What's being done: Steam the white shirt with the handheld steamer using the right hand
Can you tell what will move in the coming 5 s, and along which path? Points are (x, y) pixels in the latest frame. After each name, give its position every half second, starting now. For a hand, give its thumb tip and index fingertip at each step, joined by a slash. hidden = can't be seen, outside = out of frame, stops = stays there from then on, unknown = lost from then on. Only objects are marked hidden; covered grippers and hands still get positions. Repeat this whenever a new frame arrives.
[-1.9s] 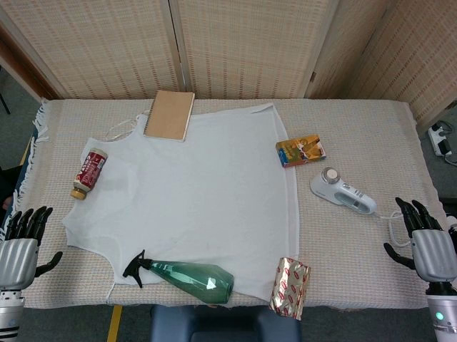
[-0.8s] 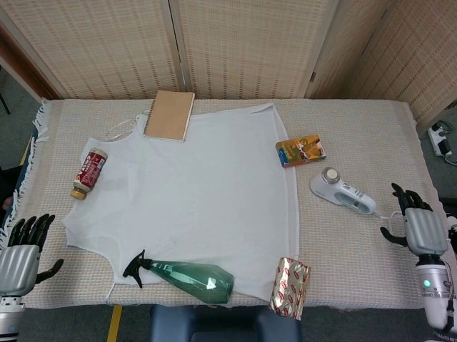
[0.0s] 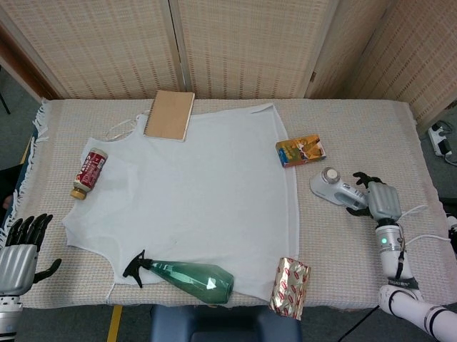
white handheld steamer: (342, 192) (342, 192) (342, 193) (334, 197) (298, 192) (266, 194) (245, 202) (244, 202) (270, 192) (272, 190) (244, 200)
left hand: (60, 259)/(51, 215) (57, 261)/(49, 217) (58, 261)/(50, 217) (67, 251)/(63, 212) (118, 244)/(122, 216) (151, 240)/(158, 218) (154, 242)/(160, 219) (156, 247)/(163, 219) stops
right hand: (347, 208)/(353, 175) (347, 202)/(351, 185) (346, 199)/(349, 185) (338, 202)/(340, 187) (305, 198)/(304, 182) (274, 199)/(271, 183) (250, 207)/(247, 192) (249, 207)/(245, 193) (275, 197)/(273, 183) (276, 195)/(273, 180) (249, 204)/(245, 189)

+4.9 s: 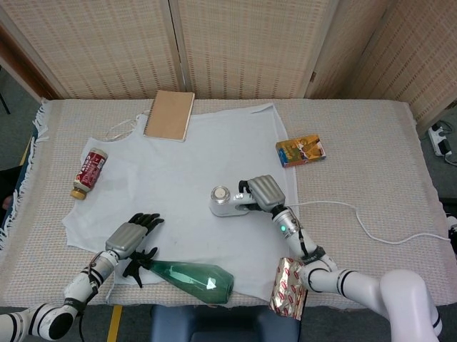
white handheld steamer: (240, 202) (261, 190) (272, 186) (247, 206) (243, 220) (264, 211) (272, 203) (244, 212) (253, 192) (282, 181) (334, 187)
left hand: (156, 248)/(164, 220) (156, 249)/(163, 220) (158, 248)/(164, 220) (159, 248)/(165, 220) (159, 249)/(166, 221) (159, 249)/(166, 221) (158, 249)/(164, 220) (155, 249)/(162, 221) (153, 248)/(159, 219) (153, 240)/(158, 209) (143, 235)/(146, 203)
right hand: (244, 206)/(241, 192) (266, 194)/(263, 180) (275, 191)/(273, 176) (253, 210)/(248, 196) (249, 223)/(243, 209) (270, 215)/(265, 201) (277, 208)/(274, 193) (250, 215)/(244, 201) (258, 197)/(255, 183) (285, 188)/(283, 172) (339, 193)/(340, 178)

